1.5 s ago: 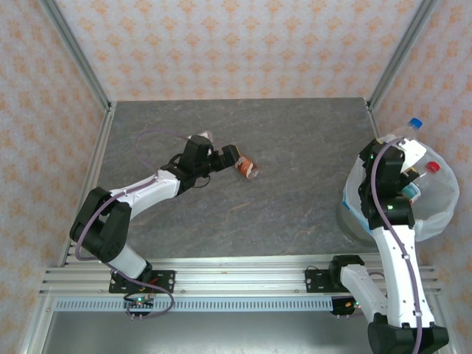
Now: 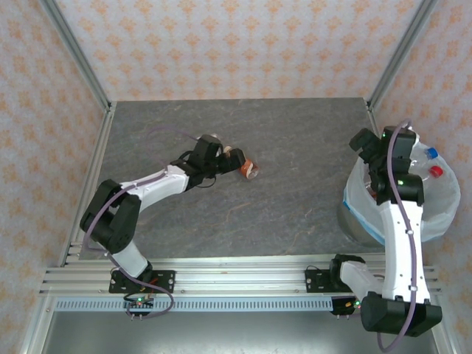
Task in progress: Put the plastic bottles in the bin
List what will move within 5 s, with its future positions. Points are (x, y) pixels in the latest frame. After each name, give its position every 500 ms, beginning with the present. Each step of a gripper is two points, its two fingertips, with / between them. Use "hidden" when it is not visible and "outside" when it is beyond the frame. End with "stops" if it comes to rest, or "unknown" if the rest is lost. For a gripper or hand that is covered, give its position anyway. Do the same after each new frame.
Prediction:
brown coffee bottle: (243, 164) hidden hidden hidden (243, 157) (250, 157) (260, 159) (267, 163) (278, 162) (303, 166) (335, 174)
robot's left gripper: (220, 166)/(241, 158) (236, 173)/(260, 166) (236, 175)/(258, 166) (240, 173)/(256, 168) (238, 176)/(252, 175) (242, 170)/(256, 172) (256, 172)/(269, 177) (263, 176)/(276, 183) (262, 173)/(282, 185) (247, 164)/(269, 173) (228, 159)/(251, 161)
robot's right gripper: (364, 138)/(388, 159) (337, 130)/(361, 144) (316, 134)/(340, 142) (312, 137)/(336, 144) (306, 136)/(329, 143) (285, 136)/(307, 143) (269, 134)/(287, 141) (263, 137)/(275, 143) (281, 133)/(283, 134) (316, 125)/(322, 127) (353, 119)/(360, 121)

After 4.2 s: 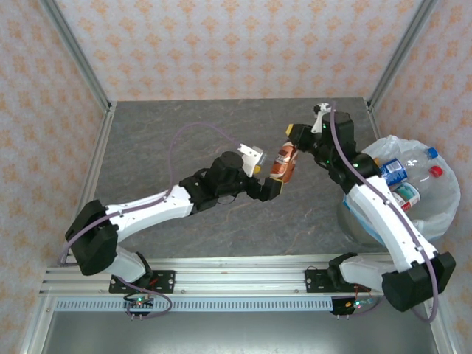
brown coffee bottle: (285, 161) (316, 170) (347, 178) (378, 186) (378, 186) (378, 184) (378, 182) (380, 177) stops
robot's left gripper: (260, 169)/(281, 182) (232, 161)/(256, 165) (228, 160)/(251, 162) (232, 163)/(255, 166) (231, 165)/(254, 168) (229, 165)/(253, 168) (213, 160)/(238, 159) (154, 153)/(181, 144) (127, 169)/(153, 159) (131, 170)/(157, 164) (135, 168)/(161, 163)
robot's right gripper: (293, 129)/(297, 130) (330, 122)/(337, 124) (374, 120)/(383, 123) (440, 139)/(450, 144) (386, 146)/(409, 148) (370, 145)/(401, 152) (344, 139)/(379, 146) (288, 138)/(317, 134) (289, 160)/(315, 157) (305, 167)/(330, 168) (306, 169)/(332, 169)

